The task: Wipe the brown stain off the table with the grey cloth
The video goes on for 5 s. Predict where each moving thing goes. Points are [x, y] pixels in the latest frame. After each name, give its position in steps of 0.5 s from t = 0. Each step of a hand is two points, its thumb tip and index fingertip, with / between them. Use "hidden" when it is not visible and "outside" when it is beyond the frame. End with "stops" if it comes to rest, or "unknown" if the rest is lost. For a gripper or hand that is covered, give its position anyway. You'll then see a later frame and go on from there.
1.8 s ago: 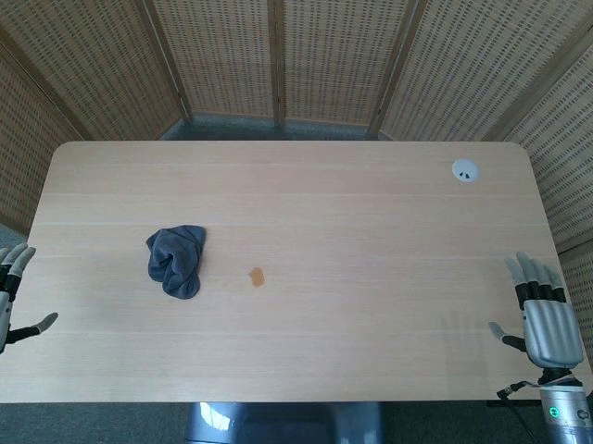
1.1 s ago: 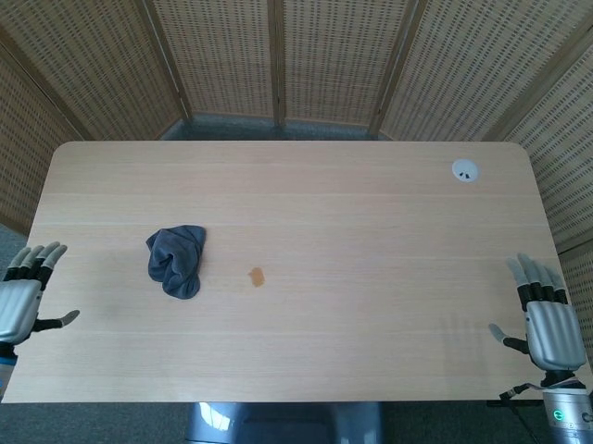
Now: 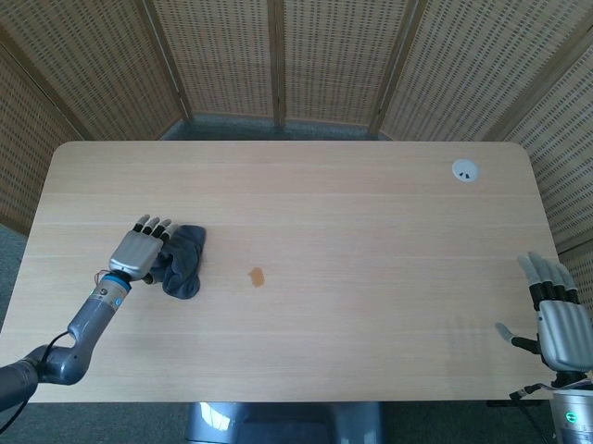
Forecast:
grey cloth: [177, 259] [179, 261] [178, 267] [185, 246] [222, 246] [262, 256] [276, 277] [274, 287] [271, 278] [262, 279] [230, 277]
left robot hand: [157, 279]/[178, 225] [167, 279]/[186, 244] [171, 273]/[181, 255] [171, 246]/[180, 229] [213, 244]/[222, 227] [261, 252]/[271, 235] [279, 274]/[291, 259] [278, 283]/[291, 270] [273, 275]/[285, 261] [253, 276]/[264, 263] [213, 273]/[224, 259]
right robot hand: [497, 324]/[520, 257] [497, 323]/[522, 256] [498, 323]/[522, 256] [497, 323]/[521, 256] [499, 322]/[524, 256] [502, 321]/[528, 255] [503, 320]/[529, 253] [504, 319]/[530, 253] [505, 319]/[531, 252] [505, 318]/[532, 252] [502, 319]/[527, 253]

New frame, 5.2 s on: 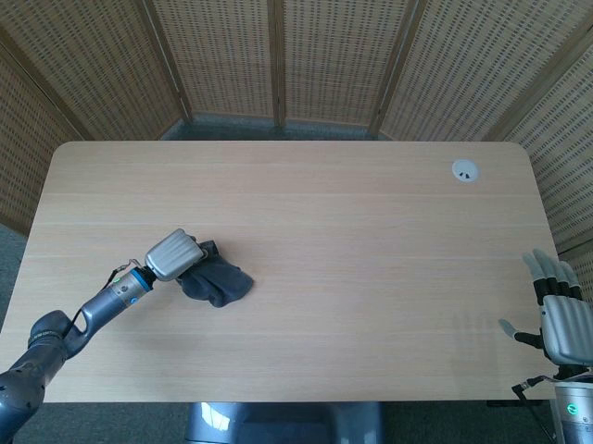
grey cloth: [213, 276] [221, 278] [253, 283] [289, 286] [292, 287] [267, 281] [217, 270] [167, 233] [174, 223] [188, 223] [182, 249]
left robot hand: [194, 271]/[205, 257] [219, 271]/[230, 258] [258, 275]/[270, 262] [291, 278]/[303, 264] [289, 278]/[301, 264] [255, 271]/[266, 257] [204, 260]/[215, 245] [152, 221]/[162, 204] [157, 209]/[165, 190] [169, 213]/[178, 176] [160, 245]/[176, 183]

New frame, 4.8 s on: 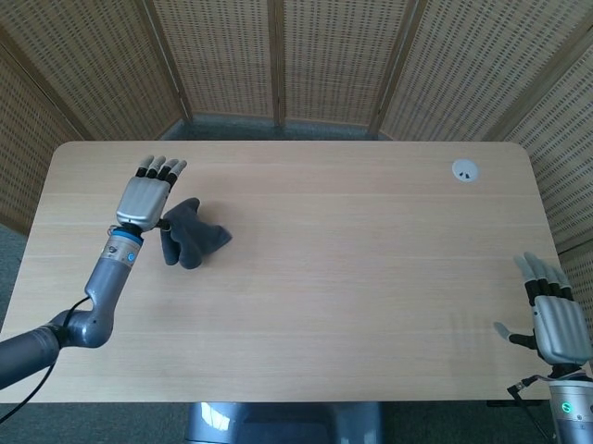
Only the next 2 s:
grey cloth: [192, 235] [168, 269] stops
left robot hand: [173, 227]/[185, 162] [140, 272]/[161, 215] [149, 261]/[168, 201] [148, 254]/[163, 192] [116, 264]/[120, 199]

